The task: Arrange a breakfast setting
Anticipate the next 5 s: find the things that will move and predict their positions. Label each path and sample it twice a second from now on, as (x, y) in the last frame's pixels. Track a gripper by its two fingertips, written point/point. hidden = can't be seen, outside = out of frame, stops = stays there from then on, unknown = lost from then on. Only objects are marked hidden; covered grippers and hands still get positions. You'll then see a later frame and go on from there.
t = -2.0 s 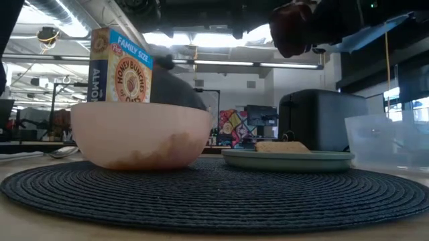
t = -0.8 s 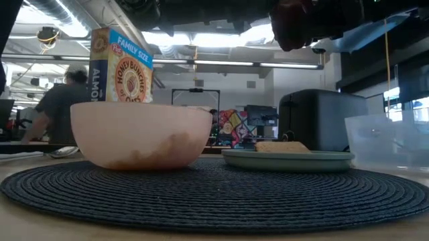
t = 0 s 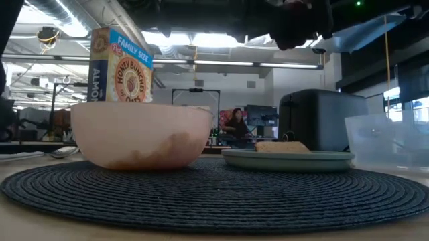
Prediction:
red apple: (292, 24) (290, 32) (290, 32) (289, 32) (289, 32) (289, 30) (290, 29) (283, 43) (275, 59) (269, 84) (264, 111)
robot's left gripper: (294, 20)/(297, 16) (283, 12)/(288, 10) (281, 2)/(286, 0) (284, 4)/(289, 1) (285, 5)/(288, 3) (286, 2)/outside outside (284, 6)/(284, 6) (281, 25)/(281, 25) (269, 76)/(269, 76) (271, 106)/(271, 106)
robot's right gripper: (271, 37)/(277, 38) (273, 44)/(278, 43) (273, 45)/(277, 44) (273, 44)/(277, 44) (272, 43)/(276, 44) (272, 41)/(276, 42) (272, 41)/(276, 42) (270, 33)/(275, 40) (288, 15)/(280, 39) outside/(293, 11) outside/(294, 15)

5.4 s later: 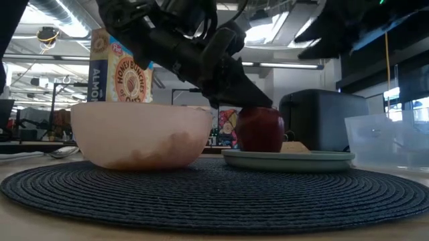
red apple: (260, 131) (256, 131) (254, 131) (254, 131) (254, 131) (249, 130) (242, 130) stops
robot's left gripper: (269, 108)/(270, 106) (265, 102)/(269, 96) (261, 65)/(265, 57) (246, 67)/(251, 63) (245, 70)/(249, 66) (244, 71)/(249, 68) (210, 60)/(214, 56) (100, 101)/(106, 97) (27, 132)/(34, 136) (28, 150)/(36, 154) (44, 139)/(54, 139)
robot's right gripper: (293, 43)/(298, 58) (284, 99)/(291, 102) (284, 126)/(284, 126) (285, 129)/(285, 129) (290, 148)/(290, 148) (299, 152)/(299, 152) (287, 114)/(287, 115) (286, 89)/(287, 91) stops

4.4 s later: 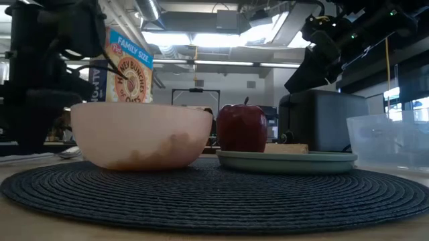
red apple: (242, 130) (242, 130) (242, 130) (245, 130) (253, 129) (253, 129) (255, 129) stops
pink cereal bowl: (141, 136) (141, 136) (141, 136) (145, 136) (155, 136) stops
folded white napkin: (25, 159) (25, 159) (27, 160) (40, 156) (68, 147) (56, 164) stops
metal spoon: (50, 155) (50, 155) (51, 156) (61, 153) (81, 144) (71, 159) stops
robot's left gripper: (26, 149)/(34, 154) (37, 138)/(46, 139) (33, 158)/(43, 160) (66, 157)/(67, 157) (108, 141)/(109, 140) (98, 160)/(100, 159) (97, 162)/(104, 159) (66, 140)/(79, 132) (67, 34)/(68, 16) outside outside
robot's right gripper: (285, 87)/(289, 91) (285, 87)/(289, 91) (285, 88)/(289, 91) (285, 88)/(289, 91) (287, 89)/(291, 93) (290, 93)/(293, 96) (291, 95)/(295, 98) (290, 95)/(295, 98) (284, 87)/(289, 92) (281, 105)/(286, 107) (280, 108)/(286, 110)

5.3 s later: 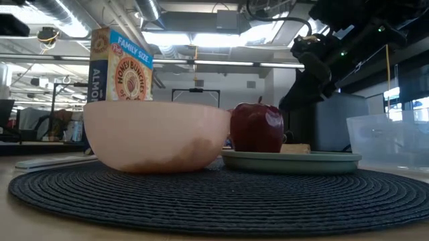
translucent orange cup: hidden hidden (35, 50) (151, 48) (186, 87) (188, 99) (190, 110) stops
robot's left gripper: outside outside (29, 23)/(29, 23) (136, 39)/(136, 38) (174, 73)/(174, 73) (181, 97)/(181, 97) (182, 97)/(183, 96) (181, 96)/(183, 94) (179, 79)/(183, 75) (183, 2)/outside (179, 5)/outside
robot's right gripper: (280, 108)/(286, 110) (278, 105)/(283, 108) (276, 103)/(282, 106) (275, 102)/(281, 105) (278, 99)/(285, 99) (280, 96)/(287, 96) (281, 96)/(287, 96) (281, 96)/(287, 96) (276, 90)/(283, 92) (271, 37)/(270, 48) (288, 9)/(287, 10)

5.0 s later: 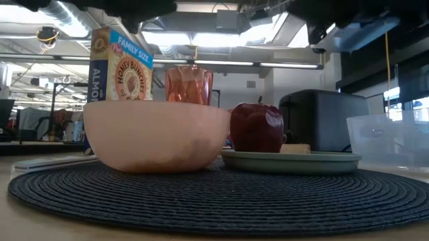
robot's left gripper: (179, 5)/outside (140, 0)/outside (126, 15)/(126, 15) (123, 34)/(123, 34) (125, 43)/(125, 43) (112, 43)/(112, 43) (108, 58)/(108, 58) (107, 60)/(107, 60) stops
robot's right gripper: (288, 9)/(287, 10) (319, 0)/(319, 0) (328, 4)/(328, 4) (336, 30)/(336, 30) (334, 42)/(334, 42) (335, 39)/(335, 39) (334, 50)/(334, 50) (332, 57)/(332, 57) (334, 70)/(333, 70) (341, 68)/(341, 68) (335, 52)/(335, 52)

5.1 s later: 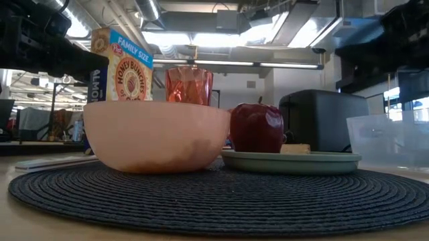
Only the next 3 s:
robot's right gripper: (337, 52)/(337, 52) (344, 43)/(344, 43) (345, 58)/(345, 58) stops

